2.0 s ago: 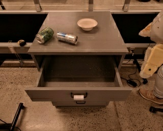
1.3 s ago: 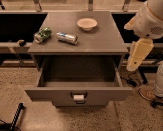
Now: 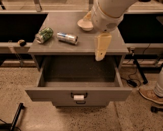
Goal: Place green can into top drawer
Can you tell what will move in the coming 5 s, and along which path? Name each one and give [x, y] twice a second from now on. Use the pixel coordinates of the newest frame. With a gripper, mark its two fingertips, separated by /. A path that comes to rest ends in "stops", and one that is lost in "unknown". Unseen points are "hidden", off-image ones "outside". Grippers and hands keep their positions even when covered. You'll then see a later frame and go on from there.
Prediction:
robot gripper: [99, 60]/[83, 19] [83, 56]/[64, 20] [83, 56]/[63, 20] [76, 45]/[51, 14] [70, 39]/[44, 13] [64, 36]/[41, 14] [58, 33]/[37, 16] [53, 35]/[36, 20] [51, 38]/[34, 23] [48, 39]/[34, 28] [45, 41]/[34, 32]

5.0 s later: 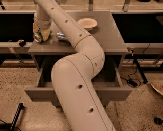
green can: [43, 35] [45, 34] [53, 26] [62, 22] [75, 37] [85, 53] [89, 62] [86, 67] [84, 71] [82, 74] [81, 77]
robot gripper: [45, 41]/[34, 32] [48, 39]/[37, 31] [55, 33]/[44, 23] [64, 30]/[53, 17] [75, 44]/[67, 31] [83, 60]/[78, 47] [87, 69]/[82, 56] [83, 73]/[79, 61] [81, 77]/[78, 65] [79, 79]/[77, 68] [78, 82]/[76, 71]

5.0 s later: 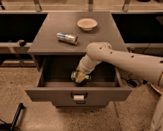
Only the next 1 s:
green can: [81, 77] [80, 78] [78, 81]
robot gripper: [78, 82]/[76, 71] [78, 83]/[76, 66] [81, 84]/[78, 57]

